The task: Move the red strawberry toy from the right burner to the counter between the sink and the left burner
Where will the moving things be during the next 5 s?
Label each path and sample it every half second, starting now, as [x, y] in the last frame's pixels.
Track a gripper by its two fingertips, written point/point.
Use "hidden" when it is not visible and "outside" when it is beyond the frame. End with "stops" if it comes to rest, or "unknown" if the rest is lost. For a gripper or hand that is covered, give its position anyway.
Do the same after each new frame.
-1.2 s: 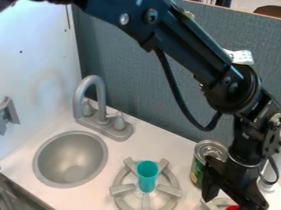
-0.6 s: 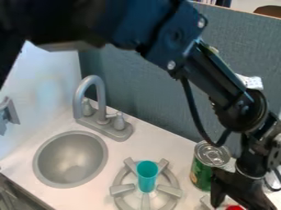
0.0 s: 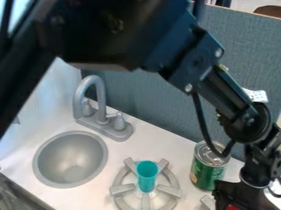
red strawberry toy: [234, 208] hidden hidden hidden hidden hidden [77, 203] [76, 189] [89, 186] [94, 187] [97, 187]
black robot gripper: [221, 208]/[259, 208] outside outside outside outside outside [65, 202]/[83, 208] [65, 188]/[83, 193] [80, 186]/[97, 189] [85, 184]/[109, 188] [106, 178]/[134, 184]

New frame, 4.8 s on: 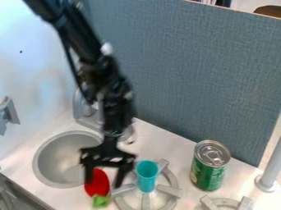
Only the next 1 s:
black robot gripper: [88, 183]/[116, 188] [133, 169]/[161, 178] [178, 155]/[205, 169]

